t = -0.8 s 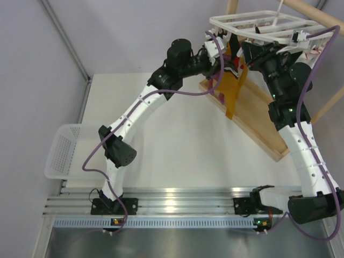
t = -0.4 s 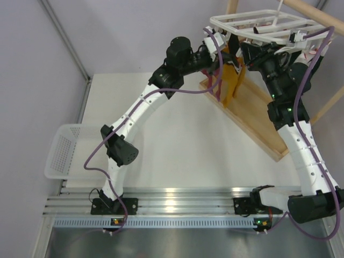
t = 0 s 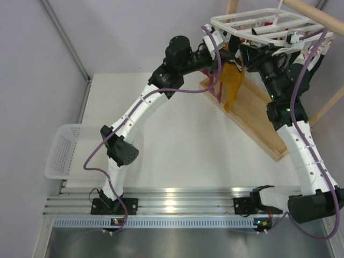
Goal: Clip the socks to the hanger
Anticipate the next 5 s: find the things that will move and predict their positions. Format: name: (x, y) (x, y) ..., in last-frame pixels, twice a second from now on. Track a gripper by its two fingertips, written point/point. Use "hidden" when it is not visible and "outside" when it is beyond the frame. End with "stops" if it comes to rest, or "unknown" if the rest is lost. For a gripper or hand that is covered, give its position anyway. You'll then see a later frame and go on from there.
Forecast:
mustard yellow sock with striped cuff: (232, 83) (232, 83) (233, 84) (233, 84) (233, 84) (233, 83) (231, 82) (226, 77) (227, 77) (228, 78) (235, 88)
robot's right gripper: (241, 45)/(244, 45) (240, 45)/(243, 45) (240, 46)/(243, 45) (240, 47)/(243, 47) (240, 48)/(243, 48) (240, 50)/(243, 49) (240, 50)/(243, 50) (240, 52)/(243, 51) (237, 54)/(245, 52) (231, 56)/(247, 53) (233, 63)/(246, 63)

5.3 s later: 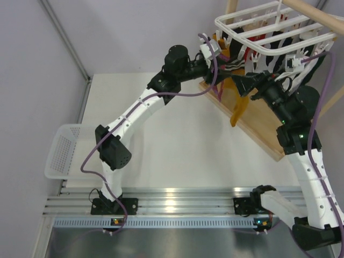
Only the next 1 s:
mustard yellow sock with striped cuff: (240, 94) (243, 95) (249, 90)
robot's left gripper: (226, 63)/(231, 73) (184, 74)/(197, 88) (109, 105)/(129, 110)
robot's right gripper: (234, 75)/(247, 73) (235, 103)/(254, 96) (233, 119)/(253, 112)

